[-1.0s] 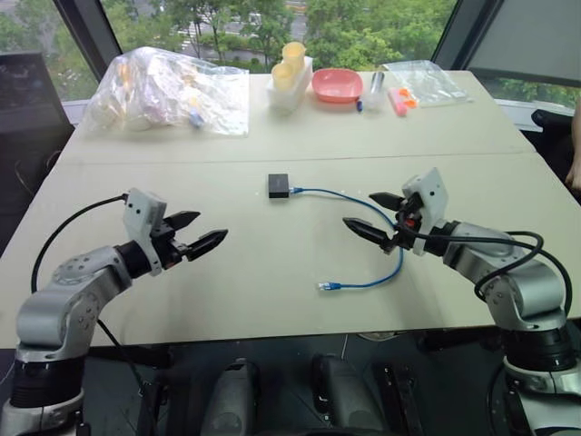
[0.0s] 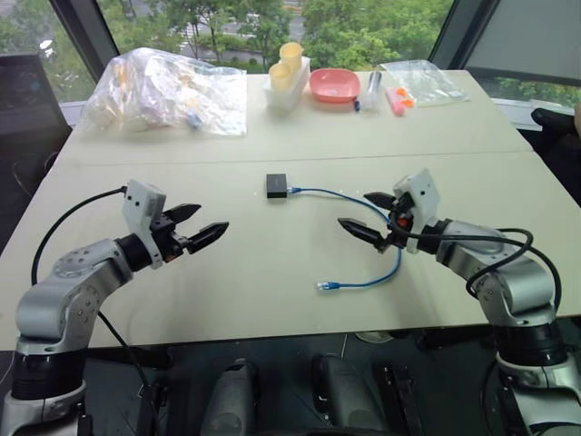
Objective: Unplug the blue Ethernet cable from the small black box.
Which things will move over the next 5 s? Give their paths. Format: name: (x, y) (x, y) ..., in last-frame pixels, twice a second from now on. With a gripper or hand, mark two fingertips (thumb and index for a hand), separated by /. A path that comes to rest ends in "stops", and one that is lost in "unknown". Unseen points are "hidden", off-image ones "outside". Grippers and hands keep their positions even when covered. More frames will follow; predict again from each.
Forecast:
small black box: (276, 185) (270, 185) (270, 185) (260, 193) (276, 163) (288, 151) (291, 145) (292, 154) (292, 159) (288, 153) (286, 154)
blue Ethernet cable: (359, 238) (352, 238) (352, 238) (346, 245) (353, 233) (360, 225) (361, 222) (361, 225) (366, 224) (369, 220) (369, 220)
left gripper: (229, 223)/(202, 206) (211, 219)/(187, 195) (206, 229)/(184, 203) (202, 235)/(175, 210) (221, 184)/(198, 168) (270, 155)/(257, 147) (292, 147)/(286, 143) (291, 152)/(286, 149) (294, 156)/(290, 159) (289, 145)/(286, 150) (287, 146)/(284, 151)
right gripper: (337, 219)/(363, 194) (297, 195)/(316, 169) (278, 204)/(291, 181) (274, 206)/(279, 200) (292, 177)/(294, 172) (307, 165)/(309, 159) (311, 164)/(313, 156) (308, 180)/(318, 165) (299, 167)/(319, 171) (308, 163)/(311, 166) (309, 154)/(311, 163)
human hand: outside (571, 78)/(546, 97) (576, 88)/(566, 94) (566, 79)/(545, 88) (573, 78)/(554, 88) (578, 81)/(562, 88) (578, 79)/(562, 87) stops

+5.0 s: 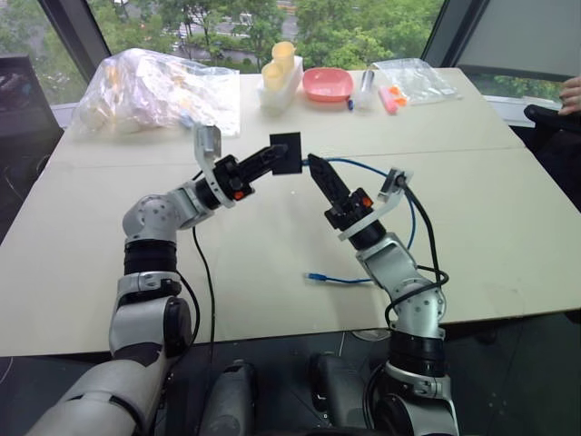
small black box: (286, 154) (285, 154) (280, 153) (276, 154) (281, 158) (285, 163) (279, 160) (272, 156) (276, 156) (305, 184) (300, 201)
blue Ethernet cable: (369, 220) (376, 224) (369, 221) (365, 221) (365, 225) (366, 229) (374, 229) (384, 231) (388, 236) (380, 245) (380, 245)
left gripper: (287, 146)/(284, 151) (286, 147)/(283, 152) (281, 146)/(279, 151) (278, 146)/(275, 151) (282, 151)/(279, 155) (286, 155)/(283, 160) (280, 152)/(278, 157) (273, 149)/(271, 153) (278, 151)/(275, 153) (317, 185)/(303, 175) (301, 198)/(277, 183)
right gripper: (309, 154)/(311, 163) (305, 161)/(309, 164) (300, 160)/(304, 164) (296, 159)/(300, 164) (299, 162)/(303, 167) (302, 164)/(306, 170) (317, 163)/(321, 167) (335, 160)/(338, 164) (354, 166)/(356, 171) (371, 200)/(382, 201) (381, 201)/(401, 201)
human hand: (578, 77)/(563, 84) (577, 79)/(559, 88) (578, 116)/(568, 129) (578, 155)/(573, 170) (578, 153)/(573, 167) (577, 150)/(572, 163) (577, 150)/(572, 163) (577, 149)/(571, 163) (578, 149)/(573, 163) outside outside

